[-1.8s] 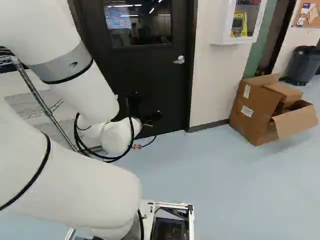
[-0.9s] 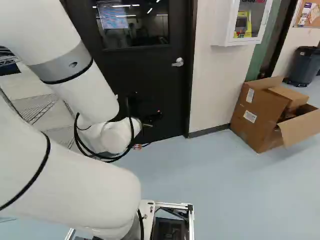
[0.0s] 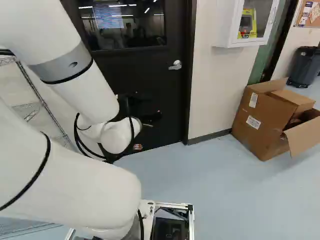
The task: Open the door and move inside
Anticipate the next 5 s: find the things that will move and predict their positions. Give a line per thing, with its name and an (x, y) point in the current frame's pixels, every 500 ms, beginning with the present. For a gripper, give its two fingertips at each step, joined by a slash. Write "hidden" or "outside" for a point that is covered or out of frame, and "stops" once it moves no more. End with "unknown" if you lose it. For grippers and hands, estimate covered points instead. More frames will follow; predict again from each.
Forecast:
black door with window and silver lever handle: (129, 73) (125, 75) (121, 77) (115, 79) (110, 82) (108, 83) stops
black robot gripper: (158, 112)/(162, 114) (158, 112)/(162, 114) (158, 112)/(162, 114) (158, 112)/(162, 114) (158, 112)/(162, 114) (158, 111)/(162, 113) (159, 105)/(162, 107) (160, 95)/(163, 97) (160, 88)/(163, 90) (160, 81)/(163, 83) (161, 74)/(164, 76)

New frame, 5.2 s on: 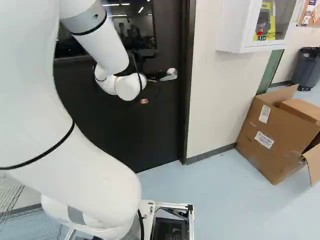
black robot gripper: (162, 72)/(165, 74) (162, 75)/(165, 77) (162, 79)/(165, 81) (162, 85)/(165, 87) (162, 88)/(166, 90) (162, 89)/(166, 91) (162, 87)/(166, 89) (163, 81)/(166, 83) (164, 76)/(167, 78) (166, 75)/(170, 77) (166, 79)/(170, 81)

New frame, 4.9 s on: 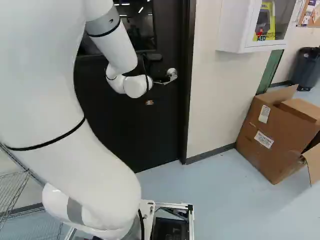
black door with window and silver lever handle: (107, 83) (107, 83) (107, 83) (106, 83) (105, 82) (104, 82) (102, 80) (101, 80) (99, 79) (98, 79) (97, 79)
black robot gripper: (166, 78)/(170, 79) (166, 83)/(170, 85) (166, 88)/(170, 90) (166, 91)/(170, 93) (165, 90)/(169, 92) (164, 88)/(167, 89) (161, 86)/(163, 88) (155, 86)/(158, 87) (150, 85)/(153, 86) (145, 85)/(148, 86) (144, 84)/(147, 86)

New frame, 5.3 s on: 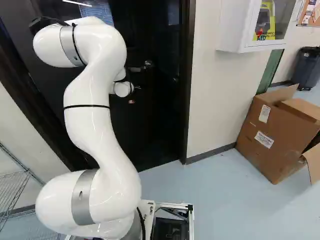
black door with window and silver lever handle: (96, 79) (96, 79) (96, 79) (95, 78) (94, 78) (93, 78) (90, 77) stops
black robot gripper: (143, 84)/(146, 86) (143, 85)/(146, 86) (143, 85)/(146, 86) (138, 85)/(141, 86) (133, 85)/(136, 86) (132, 85)/(135, 87) (133, 86)/(136, 87) (135, 86)/(138, 88) (137, 88)/(140, 89) (138, 89)/(141, 91) (140, 92)/(143, 94)

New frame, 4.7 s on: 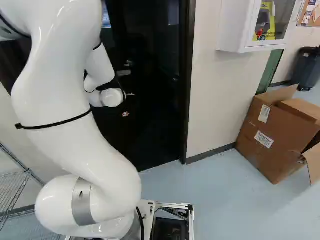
black door with window and silver lever handle: (88, 77) (88, 77) (88, 77) (88, 77) (88, 77) (91, 77) (93, 77) (97, 76) (110, 76) (127, 75) (124, 77)
black robot gripper: (138, 91)/(142, 92) (141, 94)/(144, 95) (145, 96)/(149, 98) (151, 98)/(155, 100) (158, 100)/(162, 102) stops

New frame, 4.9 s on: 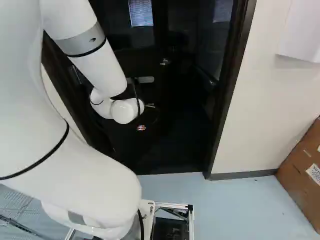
black door with window and silver lever handle: (125, 76) (119, 79) (114, 83) (108, 88) (104, 91) (103, 91) (101, 91) (97, 89) (91, 88) (88, 87) (83, 87)
black robot gripper: (160, 101)/(163, 103) (160, 101)/(163, 103) (160, 101)/(163, 103) (160, 101)/(163, 103) (159, 100)/(163, 102) (157, 97)/(160, 99) (153, 93)/(156, 95) (146, 90)/(150, 91) (141, 87)/(145, 89) (139, 86)/(142, 88) (134, 86)/(137, 87)

